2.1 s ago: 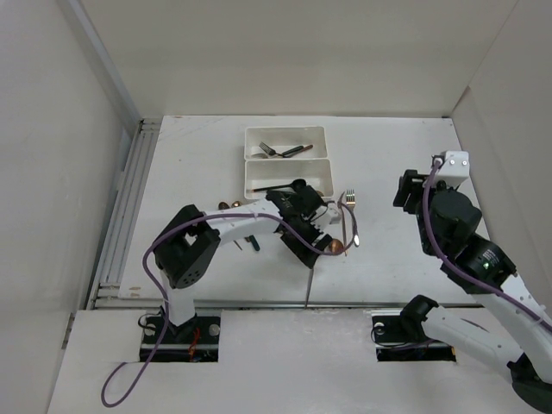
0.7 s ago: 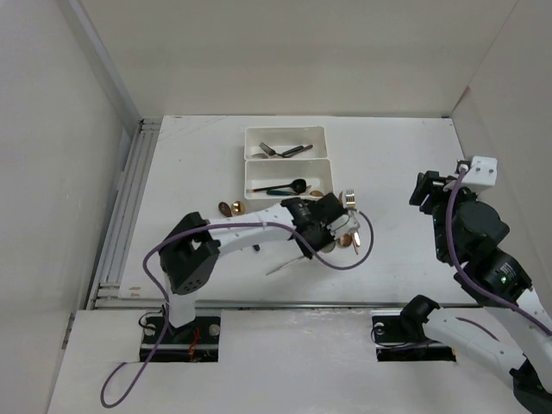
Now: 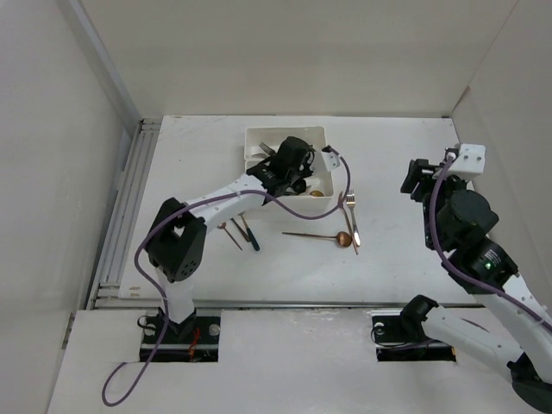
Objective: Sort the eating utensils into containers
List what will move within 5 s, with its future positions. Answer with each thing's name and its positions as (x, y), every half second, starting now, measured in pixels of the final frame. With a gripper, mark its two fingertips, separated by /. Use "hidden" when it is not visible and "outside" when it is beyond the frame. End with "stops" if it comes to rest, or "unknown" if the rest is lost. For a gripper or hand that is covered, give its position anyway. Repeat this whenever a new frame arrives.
long copper spoon: (317, 236) (317, 236) (317, 236) (317, 236) (317, 231) (313, 194) (299, 179) (289, 187) (287, 191) stops
robot's left gripper: (295, 159)/(296, 162) (299, 145)/(312, 174) (328, 213)/(326, 231) (326, 226)/(326, 243) (334, 240)/(334, 242) (332, 192)/(332, 195) (299, 168)/(299, 171) (303, 163)/(308, 187) (245, 110)/(272, 127) (164, 183)/(193, 173) (150, 163)/(175, 156)
robot's right gripper: (412, 158)/(438, 161) (408, 158)/(435, 160) (402, 167)/(428, 167) (402, 170)/(430, 168) (411, 171)/(440, 168) (402, 167)/(432, 166) (395, 156)/(424, 155) (377, 156)/(409, 153) (363, 172)/(377, 173) (349, 200)/(358, 200) (352, 211)/(362, 210)

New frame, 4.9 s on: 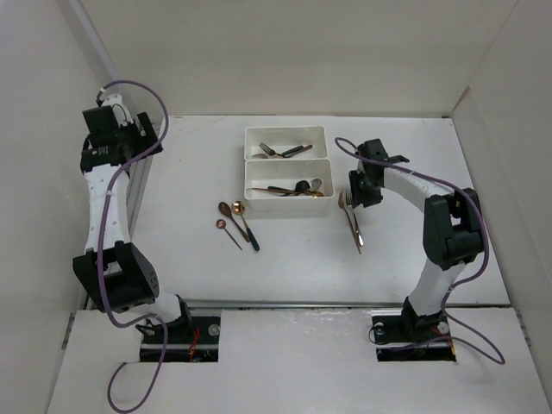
silver fork: (355, 217) (360, 216) (374, 177) hidden (285, 154) stops
robot's left gripper: (136, 151)/(162, 143) (169, 172)/(194, 167) (175, 185)/(197, 179) (179, 195)/(201, 189) (178, 196)/(200, 190) (179, 197)/(201, 190) (181, 196)/(202, 190) (180, 196)/(200, 190) (182, 196)/(202, 190) (192, 207)/(211, 200) (219, 232)/(234, 228)
robot's right gripper: (353, 207)/(362, 207) (356, 215)/(359, 214) (372, 172)/(372, 172) (288, 106)/(288, 106) (281, 143)/(293, 129) (337, 161)/(361, 155) (344, 217)/(356, 217) (365, 208)/(365, 208) (320, 87)/(320, 87) (278, 142)/(282, 138) (289, 135)/(307, 121)

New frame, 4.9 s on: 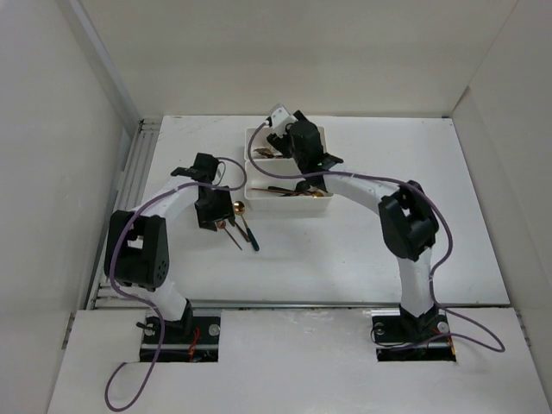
small copper spoon: (229, 234) (230, 236) (229, 236) (209, 200) hidden hidden hidden (298, 190) stops
brown wooden spoon: (234, 222) (236, 222) (239, 221) (239, 221) (239, 221) (239, 221) (239, 221) (239, 221) (244, 219) stops
robot's left gripper: (218, 229)/(233, 224) (224, 238)/(234, 236) (229, 236)/(231, 236) (207, 198)/(209, 198) (279, 151)/(281, 153) (294, 168)/(295, 173) (288, 161)/(298, 173) (225, 210)/(237, 210) (233, 231)/(242, 230) (231, 230)/(238, 229) (240, 234)/(253, 230)
robot's right gripper: (286, 137)/(302, 123) (324, 129)/(348, 119) (365, 116)/(397, 109) (362, 127)/(393, 120) (370, 135)/(401, 128) (371, 142)/(402, 135) (355, 151)/(386, 138) (352, 151)/(383, 139) (361, 151)/(394, 141) (367, 151)/(400, 142) (366, 153)/(399, 143)

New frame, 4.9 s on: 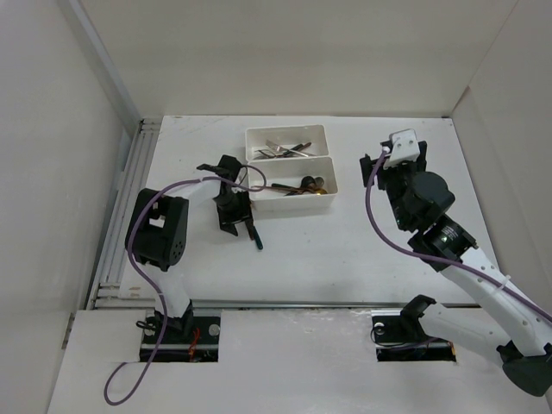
brown wooden spoon: (246, 218) (244, 219) (230, 218) (215, 216) (211, 215) (211, 215) (208, 215) (205, 216) hidden (283, 183) (281, 185)
gold spoon with green handle: (253, 223) (247, 222) (232, 221) (222, 218) stops
robot's left gripper: (239, 234)/(253, 230) (244, 228)/(252, 227) (228, 229)/(234, 227) (215, 223)/(223, 222) (205, 217)/(216, 216) (202, 213)/(212, 212) (208, 218)/(216, 218) (198, 212)/(201, 211) (270, 120)/(273, 121) (284, 163)/(293, 176) (207, 168)/(237, 174)
robot's right gripper: (366, 153)/(399, 143) (368, 153)/(401, 143) (370, 153)/(402, 142) (365, 155)/(396, 143) (365, 155)/(396, 143) (366, 154)/(398, 142) (366, 153)/(398, 142) (372, 152)/(404, 141) (376, 151)/(409, 142) (386, 152)/(421, 144) (375, 154)/(408, 145)

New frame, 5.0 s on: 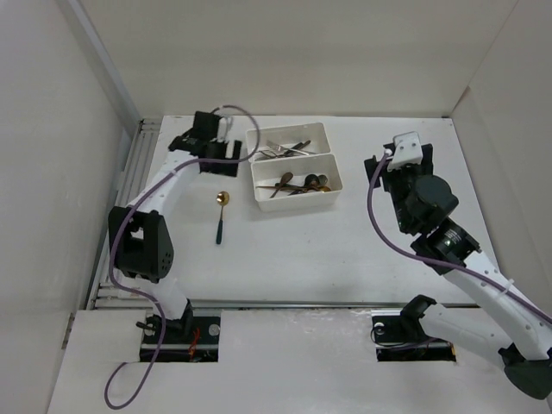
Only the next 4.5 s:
silver spoon: (304, 188) (304, 188) (304, 188) (304, 188) hidden hidden (304, 188) (300, 189) (290, 191) (287, 191)
long copper spoon: (293, 189) (293, 189) (293, 189) (293, 189) (293, 189) (293, 189) (293, 189) (290, 189) (282, 189) (279, 190)
small copper spoon: (302, 187) (302, 187) (302, 187) (302, 187) hidden hidden (302, 187) (299, 188) (290, 190) (287, 191)
brown wooden spoon: (281, 185) (281, 185) (281, 185) (281, 185) hidden hidden (281, 184) (278, 184) (268, 183) (265, 183)
gold spoon with green handle: (221, 217) (221, 217) (249, 195) (290, 162) hidden hidden (303, 180) (297, 180) (288, 182) (285, 183)
white two-compartment container: (293, 166) (293, 166) (293, 166) (293, 166) (293, 166) (293, 166) (293, 166) (290, 166) (281, 167) (278, 167)
robot's left gripper: (207, 168)/(236, 174) (206, 227)/(229, 230) (202, 222)/(207, 222) (264, 143)/(268, 145) (284, 173)/(290, 181) (268, 126)/(292, 143) (164, 128)/(197, 131) (157, 131)/(191, 133) stops
robot's right gripper: (374, 154)/(408, 145) (375, 154)/(408, 145) (385, 152)/(420, 145) (369, 153)/(403, 145) (361, 150)/(394, 148) (358, 130)/(383, 134) (353, 150)/(370, 157) (337, 164)/(354, 172) (329, 174)/(345, 184) (346, 170)/(363, 183)

